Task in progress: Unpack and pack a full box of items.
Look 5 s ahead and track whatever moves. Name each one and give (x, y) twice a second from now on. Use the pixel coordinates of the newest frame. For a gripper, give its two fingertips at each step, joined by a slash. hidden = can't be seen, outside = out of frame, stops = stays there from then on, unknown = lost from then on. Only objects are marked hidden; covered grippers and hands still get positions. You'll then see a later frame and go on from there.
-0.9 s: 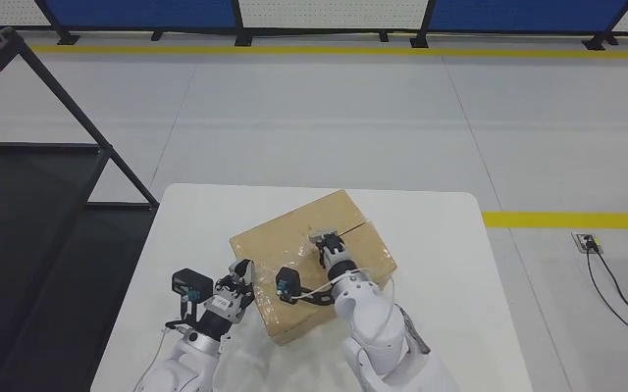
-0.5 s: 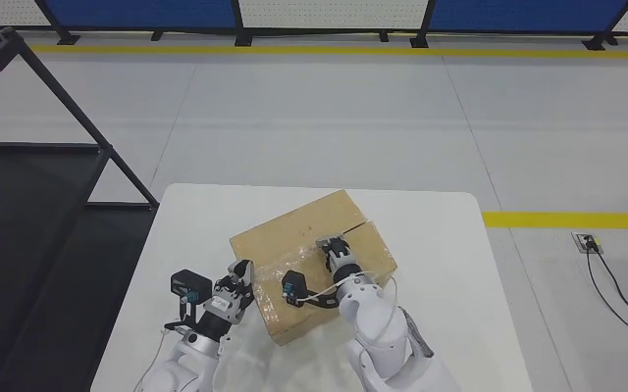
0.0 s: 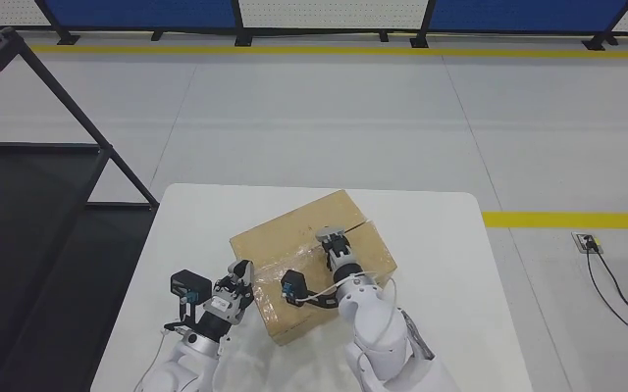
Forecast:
small gray box cutter: (330, 233) (356, 221) (345, 229) (333, 237) (322, 244) (299, 257) (274, 270) (248, 282) (277, 268) (303, 255) (329, 243)
robot's left gripper: (250, 259)/(251, 260) (249, 259)/(250, 259) (251, 259)/(251, 259) (250, 259)/(250, 259) (241, 258)/(241, 258) (197, 255)/(198, 255) (184, 259)/(185, 259) (182, 261)/(182, 261) (183, 260)/(184, 260) (185, 259)/(185, 259) (188, 256)/(188, 256)
robot's right gripper: (328, 245)/(324, 226) (353, 237)/(352, 214) (314, 237)/(314, 237) (307, 251)/(307, 250) (320, 245)/(320, 244) (298, 258)/(298, 257) (272, 268)/(272, 267) (248, 281)/(248, 280) (272, 267)/(272, 266) (310, 249)/(310, 248) (328, 240)/(328, 240)

